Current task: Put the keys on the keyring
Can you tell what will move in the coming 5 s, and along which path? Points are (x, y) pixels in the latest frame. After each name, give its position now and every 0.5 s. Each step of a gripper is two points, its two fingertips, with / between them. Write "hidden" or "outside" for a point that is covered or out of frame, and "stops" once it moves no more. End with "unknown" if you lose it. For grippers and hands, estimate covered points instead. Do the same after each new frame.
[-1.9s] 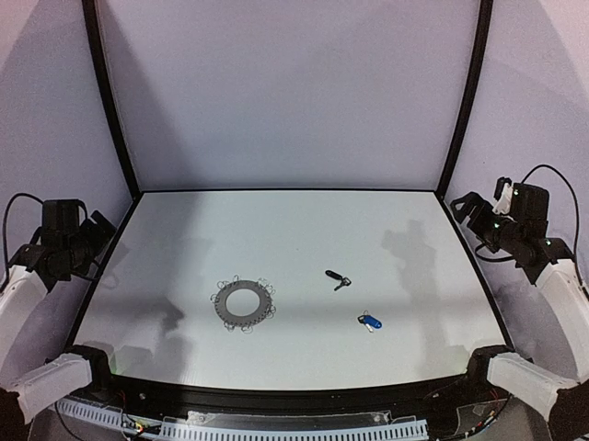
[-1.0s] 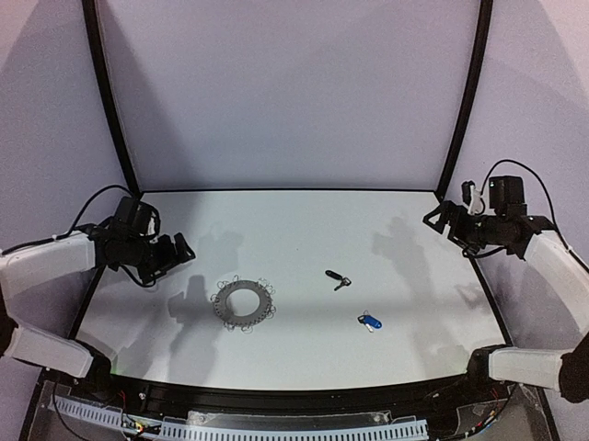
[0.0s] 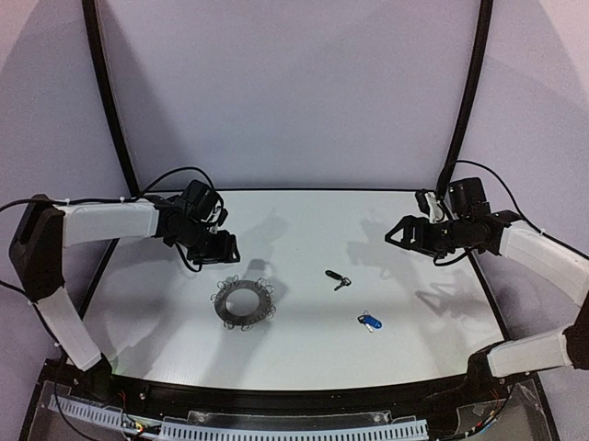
large metal keyring disc with small rings: (243, 302) (243, 302) (243, 302) (246, 296) (257, 273) (267, 249) (272, 270) (274, 282) (272, 280) stops
left gripper: (239, 261)/(234, 238) (240, 272)/(237, 250) (237, 278)/(238, 267) (238, 276)/(241, 271) (250, 261)/(252, 256) (262, 245)/(263, 241) (269, 253)/(270, 249) stops
right gripper: (385, 239)/(389, 233) (384, 241)/(388, 234) (384, 240)/(389, 234) (380, 240)/(386, 232) (356, 240)/(367, 226) (333, 240)/(348, 221) (303, 243)/(308, 226) (284, 251)/(286, 239) (276, 255)/(277, 249) (274, 256)/(275, 252) (274, 257)/(275, 253)

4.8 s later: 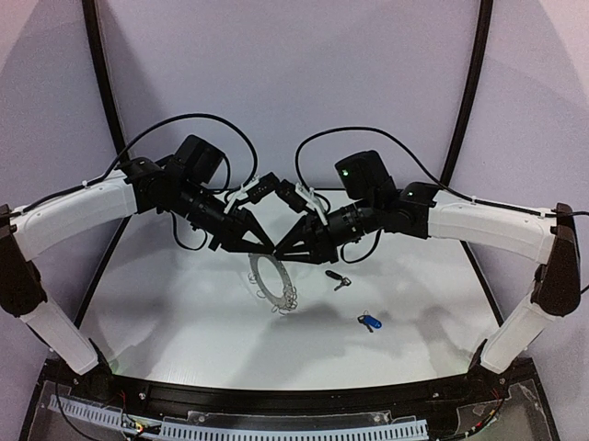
large metal keyring disc with small rings: (271, 277) (271, 280) (264, 278) (261, 269) (264, 254) (259, 235) (260, 236) (273, 242) (285, 243) (281, 245) (290, 237)
left gripper: (273, 253)/(274, 249) (273, 253)/(274, 250) (273, 255)/(274, 251) (273, 259)/(273, 247) (271, 248)/(270, 232) (268, 217)/(268, 212) (276, 223)/(276, 219) (279, 225)/(279, 222) (282, 228)/(282, 225) (280, 224)/(280, 221) (279, 221)/(279, 218)
right gripper: (274, 256)/(275, 253) (274, 257)/(275, 253) (274, 257)/(275, 254) (276, 252)/(277, 249) (277, 239)/(278, 236) (276, 223)/(277, 220) (276, 223)/(277, 219) (276, 221)/(276, 218) (276, 215)/(276, 212) (278, 218)/(279, 213) (279, 222)/(281, 215)

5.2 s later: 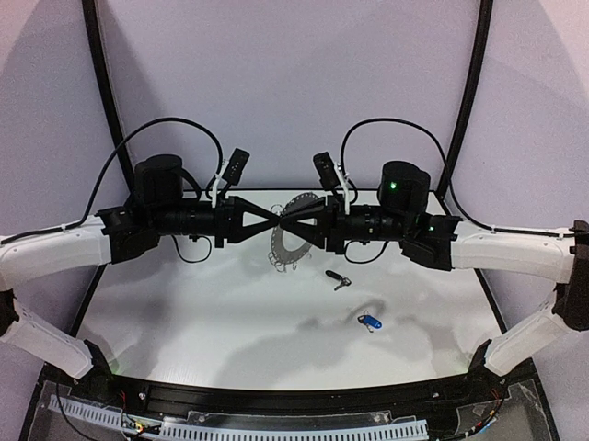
large metal keyring disc with small rings: (297, 229) (283, 254) (275, 281) (265, 283) (261, 284) (254, 284) (249, 282) stops
left gripper: (280, 221)/(280, 219) (269, 243)/(269, 239) (263, 267)/(264, 263) (255, 272)/(255, 269) (251, 275)/(252, 271) (245, 275)/(245, 271) (241, 274)/(241, 270) stops
right gripper: (280, 224)/(282, 216) (316, 222)/(334, 199) (345, 242)/(354, 231) (359, 284)/(365, 268) (349, 295)/(365, 288) (350, 307)/(367, 302) (360, 314)/(371, 309) (362, 316)/(369, 312) (362, 317)/(368, 314) (363, 318)/(367, 315) (360, 313)/(366, 310)

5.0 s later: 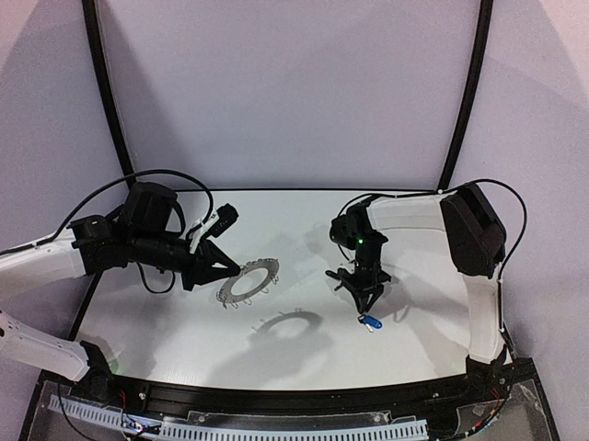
large metal keyring disc with small rings: (248, 280) (248, 280) (248, 281) (248, 281) (248, 282) (257, 277) (272, 271) (278, 250) (293, 258) (298, 251) (300, 249)
key with blue tag: (369, 322) (369, 322) (369, 322) (369, 322) (368, 322) (345, 268) (317, 232) (312, 228) (308, 237) (302, 242) (301, 241)
left gripper: (240, 272)/(240, 268) (240, 272)/(240, 268) (241, 272)/(241, 268) (241, 273)/(241, 269) (241, 273)/(241, 269) (247, 266)/(247, 263) (262, 259)/(262, 255) (267, 238)/(267, 235) (279, 245)/(279, 241) (286, 238)/(286, 234) (288, 237)/(288, 233)
right gripper: (360, 313)/(366, 311) (360, 312)/(365, 310) (362, 317)/(367, 314) (363, 317)/(366, 314) (361, 315)/(363, 313) (347, 257)/(349, 255) (319, 218)/(320, 215) (315, 211)/(315, 207) (309, 222)/(309, 218) (300, 231)/(300, 226) (297, 226)/(297, 222)

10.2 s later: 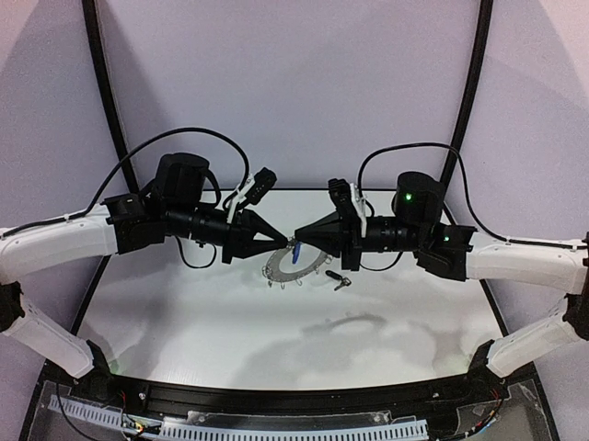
large metal keyring disc with small rings: (298, 258) (296, 256) (297, 268) (298, 275) (295, 268) (302, 292) (302, 290) (300, 286) (291, 279) (291, 280) (295, 290)
key with blue tag: (295, 251) (301, 248) (301, 254) (299, 261) (299, 258) (310, 263) (310, 260) (308, 258) (304, 258) (302, 262) (304, 266)
left gripper: (287, 244)/(287, 241) (288, 241)/(288, 237) (288, 244)/(288, 240) (288, 247)/(288, 243) (286, 245)/(286, 241) (278, 244)/(271, 232) (291, 256)/(287, 243) (297, 260)/(296, 250) (295, 255)/(295, 250) (289, 248)/(287, 242) (284, 241)/(280, 233)
right gripper: (294, 236)/(295, 232) (291, 233)/(291, 229) (289, 241)/(289, 237) (290, 250)/(291, 246) (294, 248)/(294, 245) (299, 252)/(299, 249) (298, 250)/(298, 247) (295, 249)/(296, 245) (297, 248)/(298, 244) (297, 250)/(298, 246) (294, 253)/(295, 249)

